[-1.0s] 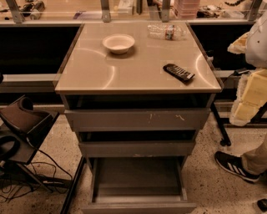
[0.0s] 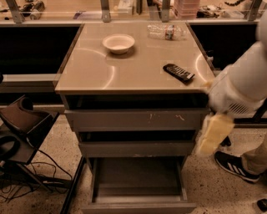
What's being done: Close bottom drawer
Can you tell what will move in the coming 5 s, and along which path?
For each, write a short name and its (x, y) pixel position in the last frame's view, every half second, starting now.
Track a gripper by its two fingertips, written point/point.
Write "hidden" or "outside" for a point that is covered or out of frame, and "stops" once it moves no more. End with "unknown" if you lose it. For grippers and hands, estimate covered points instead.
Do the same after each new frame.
robot gripper with yellow padded fingers: (202, 153)/(202, 87) (175, 189)/(174, 128) (162, 205)/(160, 152) (157, 209)/(155, 168) (151, 212)/(150, 184) outside outside outside outside outside outside

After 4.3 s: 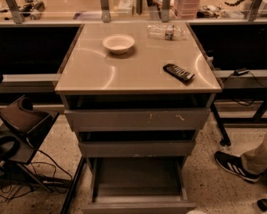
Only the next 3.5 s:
gray drawer: (138, 185) (138, 182) (138, 180) (138, 178) (137, 173) (137, 165) (136, 158) (136, 154)
robot gripper with yellow padded fingers: outside outside outside (145, 212)/(150, 201) (143, 212)/(147, 192) (141, 207)/(145, 181) (140, 194)/(145, 170) (141, 185)/(146, 163)

